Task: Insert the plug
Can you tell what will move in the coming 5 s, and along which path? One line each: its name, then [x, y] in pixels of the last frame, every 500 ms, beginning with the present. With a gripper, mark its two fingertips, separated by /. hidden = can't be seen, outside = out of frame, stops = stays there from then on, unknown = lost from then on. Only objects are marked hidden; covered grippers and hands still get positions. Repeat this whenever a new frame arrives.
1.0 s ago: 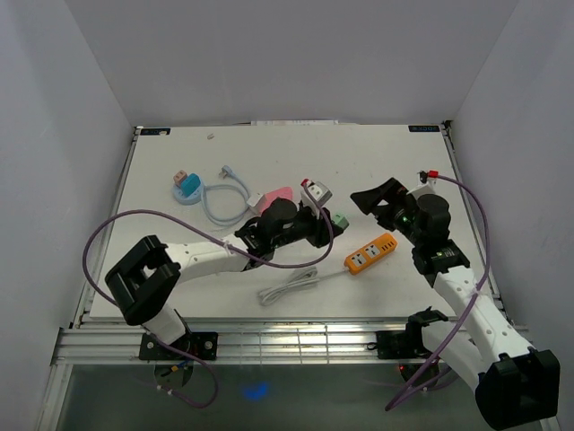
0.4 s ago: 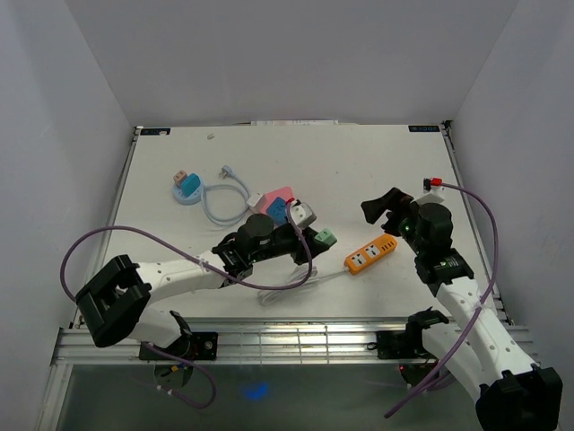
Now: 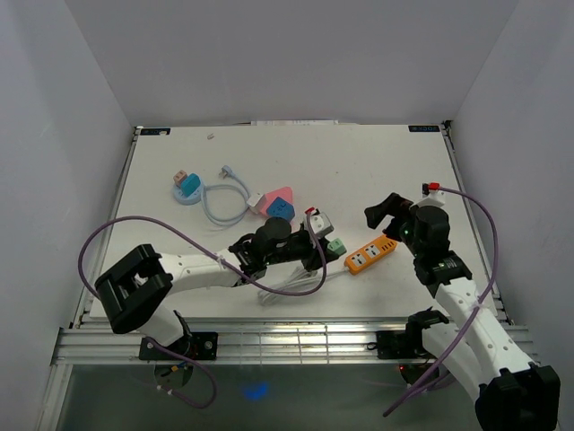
green plug adapter: [336, 248] [347, 247] [354, 248] [356, 249] stops
robot's left gripper: [334, 247]/[339, 255] [345, 247]/[350, 255] [352, 248]/[357, 256] [355, 248]/[359, 256] [356, 248]/[361, 255] [355, 247]/[360, 255] [354, 245]/[359, 253] [352, 247]/[357, 255] stops
robot's right gripper: [367, 209]/[392, 219] [377, 212]/[401, 223] stops

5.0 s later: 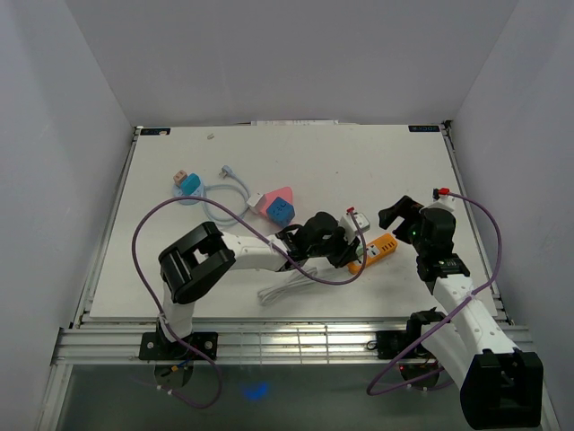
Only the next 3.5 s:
robot's left gripper: [353, 250]/[357, 257] [353, 250]/[358, 258] [353, 251]/[358, 258] [354, 249]/[359, 257] [353, 248]/[359, 256] [340, 241]/[357, 263] [307, 228]/[331, 248] [222, 218]/[251, 217]
robot's right gripper: [381, 211]/[404, 223] [381, 212]/[403, 224] [378, 222]/[399, 235] [375, 231]/[389, 238] [374, 232]/[387, 238] [375, 230]/[390, 236] [379, 220]/[400, 225] [391, 214]/[417, 218]

